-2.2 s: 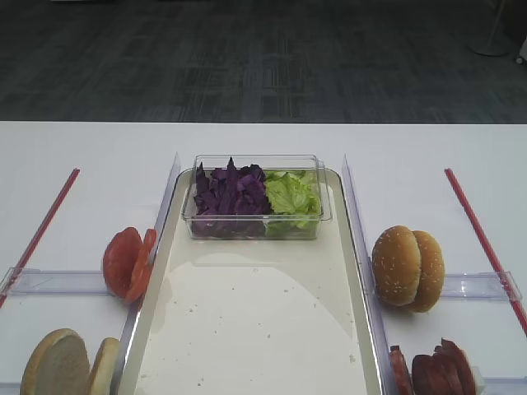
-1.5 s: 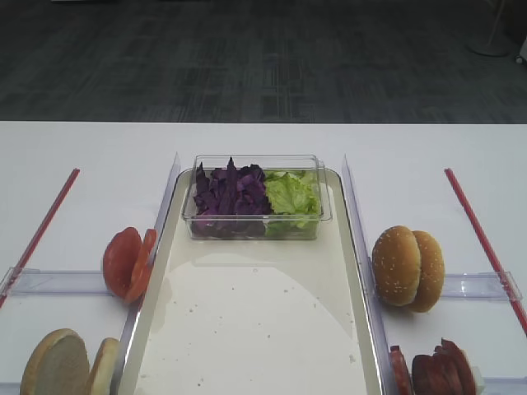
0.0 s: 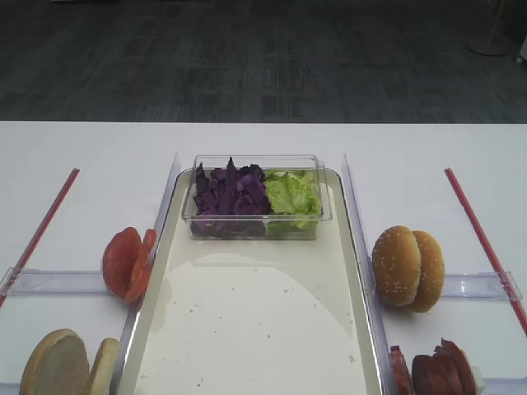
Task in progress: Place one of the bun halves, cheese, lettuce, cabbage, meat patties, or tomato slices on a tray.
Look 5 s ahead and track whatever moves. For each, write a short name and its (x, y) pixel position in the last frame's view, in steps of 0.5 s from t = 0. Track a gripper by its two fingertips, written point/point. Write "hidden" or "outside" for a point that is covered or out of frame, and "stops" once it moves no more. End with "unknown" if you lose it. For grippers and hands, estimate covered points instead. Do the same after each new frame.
robot's left gripper: outside outside outside outside outside/(12, 331) (58, 338)/(106, 353) (86, 364)/(128, 377) (86, 366)/(122, 373) (76, 369)/(106, 375) (77, 371)/(95, 375) (79, 372)/(90, 374)

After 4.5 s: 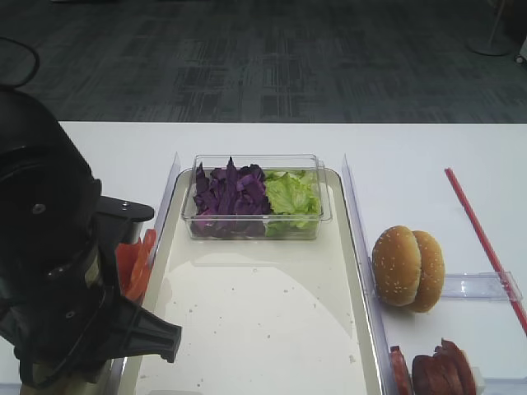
pale bun half: (102, 375) (102, 375) (98, 377) (114, 353) (131, 330) (173, 306) (231, 290) (260, 296) (269, 313) (265, 326) (259, 333)
robot's left gripper: (78, 372)/(95, 375) (79, 372)/(90, 374) (69, 377)/(79, 380) (86, 345)/(97, 348) (114, 311)/(124, 313) (159, 274)/(168, 274) (212, 263)/(220, 260) (239, 278)/(246, 274) (248, 294)/(253, 290) (241, 302)/(247, 298) (237, 322)/(243, 318)

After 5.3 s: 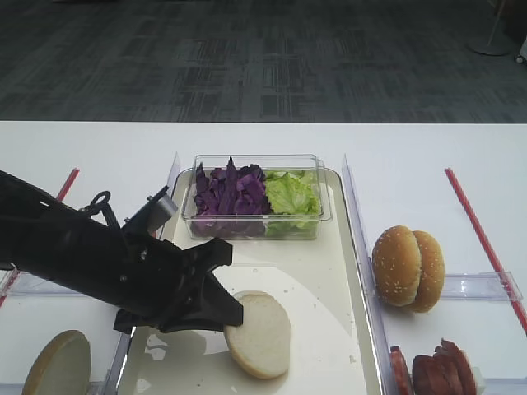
robot's left gripper: (235, 320)/(240, 316) (230, 319)/(239, 313) (217, 320)/(246, 301) (213, 318)/(242, 298) (208, 317)/(239, 298) (167, 321)/(204, 312) (121, 287)/(160, 290) (63, 261)/(104, 271) (39, 253)/(81, 266) (0, 242)/(44, 251) outside

